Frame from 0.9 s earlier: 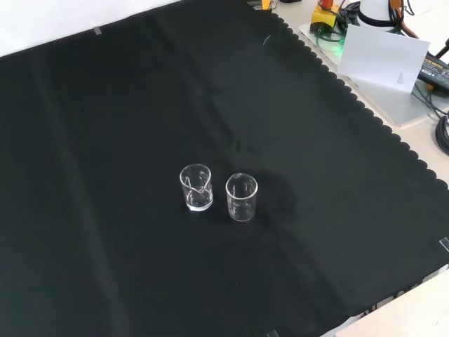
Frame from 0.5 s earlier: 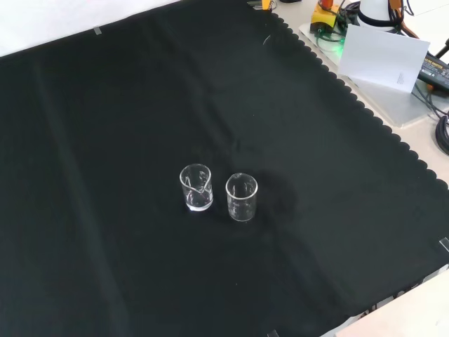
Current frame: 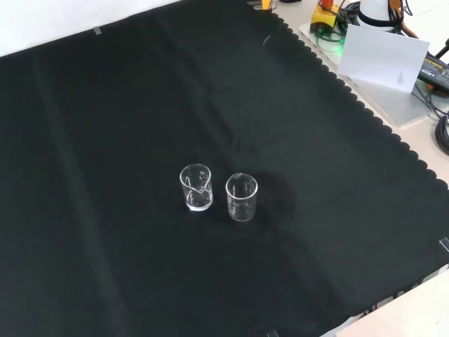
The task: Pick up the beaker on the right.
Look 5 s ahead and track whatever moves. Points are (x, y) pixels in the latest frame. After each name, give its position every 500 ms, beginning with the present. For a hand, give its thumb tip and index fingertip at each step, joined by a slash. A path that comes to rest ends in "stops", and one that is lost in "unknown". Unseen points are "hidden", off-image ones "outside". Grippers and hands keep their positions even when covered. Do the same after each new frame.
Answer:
white five-fingered robot hand: outside outside outside outside (199, 49)/(146, 39) (196, 74)/(143, 70) (196, 110)/(144, 112) (203, 135)/(151, 143) (211, 148)/(159, 159) (216, 157)/(163, 168) (217, 166)/(166, 175)

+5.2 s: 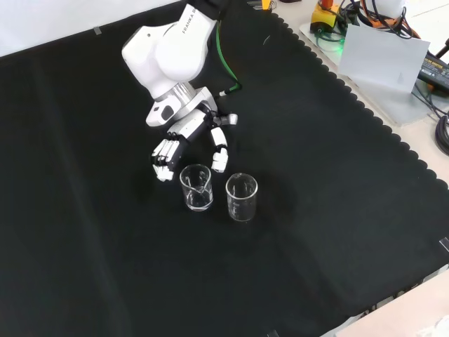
clear glass beaker: (197, 187) (197, 187) (197, 187) (197, 188) (198, 189) (199, 189) (202, 191) (205, 190) (204, 183) (199, 170) (200, 157)
white five-fingered robot hand: (218, 169)/(167, 178) (217, 173)/(167, 183) (216, 178)/(167, 187) (216, 181)/(168, 191) (218, 183)/(171, 194) (220, 185)/(174, 197) (222, 186)/(183, 199) (224, 188)/(189, 199) (224, 182)/(188, 191) (220, 169)/(182, 176) (222, 157)/(183, 163)

